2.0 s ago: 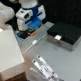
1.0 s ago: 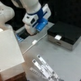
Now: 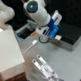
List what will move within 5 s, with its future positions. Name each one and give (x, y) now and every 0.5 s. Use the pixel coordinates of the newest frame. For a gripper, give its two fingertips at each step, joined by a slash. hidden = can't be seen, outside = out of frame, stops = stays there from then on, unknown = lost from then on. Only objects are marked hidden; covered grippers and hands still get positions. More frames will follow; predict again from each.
hinged box lid with white tab: (66, 31) (66, 31) (66, 31) (66, 31) (66, 31) (66, 31) (66, 31) (66, 31) (66, 31) (66, 31) (66, 29)
gripper: (52, 36)/(58, 27) (53, 39)/(59, 30) (54, 40)/(59, 31) (55, 42)/(58, 32) (56, 41)/(59, 32) (57, 42)/(60, 32) (57, 41)/(60, 32) (58, 38)/(59, 35) (59, 36)/(59, 36) (59, 36)/(59, 36) (60, 34)/(60, 33)

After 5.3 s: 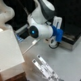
hinged box lid with white tab: (66, 28) (67, 26) (67, 24) (68, 22) (69, 20) (70, 19) (71, 17) (72, 16) (73, 16) (73, 15) (74, 15)
gripper: (60, 31)/(60, 31) (61, 27)/(61, 27) (62, 23)/(62, 23) (63, 18)/(63, 17) (65, 14)/(65, 14) (67, 12)/(67, 11) (69, 9)/(69, 8) (71, 8)/(71, 7) (71, 12)/(73, 4) (73, 12)/(76, 1) (74, 11)/(76, 0)

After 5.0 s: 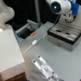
gripper: (74, 11)/(76, 0) (70, 12)/(73, 1) (65, 15)/(69, 4) (59, 20)/(64, 10) (53, 22)/(58, 14) (46, 29)/(52, 22) (40, 33)/(47, 26) (35, 30)/(42, 25) (31, 28)/(37, 23) (30, 27)/(37, 22) (30, 27)/(36, 22)

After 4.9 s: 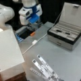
gripper: (30, 27)/(37, 22) (31, 26)/(34, 24) (32, 27)/(32, 27) (31, 30)/(31, 30) (34, 34)/(34, 34) (36, 38)/(37, 38) (37, 38)/(37, 38) (37, 39)/(37, 39) (37, 40)/(37, 40) stops

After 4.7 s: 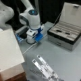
gripper: (38, 40)/(38, 40) (38, 39)/(38, 39) (37, 36)/(37, 36) (36, 34)/(36, 34) (35, 37)/(35, 37) (35, 39)/(35, 39) (35, 39)/(35, 39) (36, 41)/(36, 41) (37, 41)/(37, 41) (36, 40)/(36, 39) (35, 36)/(35, 35)

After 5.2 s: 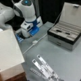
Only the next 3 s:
gripper: (34, 34)/(34, 34) (31, 32)/(31, 32) (30, 33)/(32, 31) (30, 32)/(36, 27) (32, 34)/(40, 28) (38, 35)/(45, 29) (42, 37)/(50, 31)

